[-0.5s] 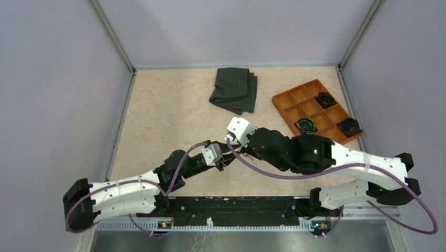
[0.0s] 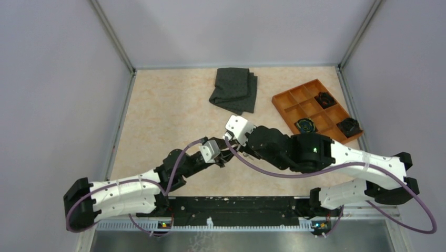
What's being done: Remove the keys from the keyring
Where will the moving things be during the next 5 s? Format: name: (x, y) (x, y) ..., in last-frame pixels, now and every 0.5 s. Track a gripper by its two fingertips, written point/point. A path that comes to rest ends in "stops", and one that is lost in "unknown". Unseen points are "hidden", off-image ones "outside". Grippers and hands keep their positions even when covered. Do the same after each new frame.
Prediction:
large metal keyring with tagged keys: (229, 154) (229, 153) (230, 153) (230, 152) (232, 156) (234, 155) (232, 143) (225, 141) (222, 142) (220, 141) (217, 138)
robot's left gripper: (242, 140)/(244, 144) (244, 138)/(245, 141) (246, 138)/(247, 139) (246, 137)/(246, 137) (246, 147)/(246, 147) (239, 144)/(239, 144) (223, 137)/(223, 137) (217, 135)/(217, 135) (216, 135)/(216, 135) (213, 134)/(213, 134) (204, 128)/(220, 129)
robot's right gripper: (246, 137)/(246, 137) (246, 138)/(247, 137) (247, 137)/(248, 137) (249, 137)/(249, 136) (257, 136)/(257, 135) (259, 137)/(259, 137) (258, 147)/(259, 147) (256, 152)/(256, 152) (265, 153)/(266, 153) (262, 148)/(276, 147) (259, 122)/(280, 120)

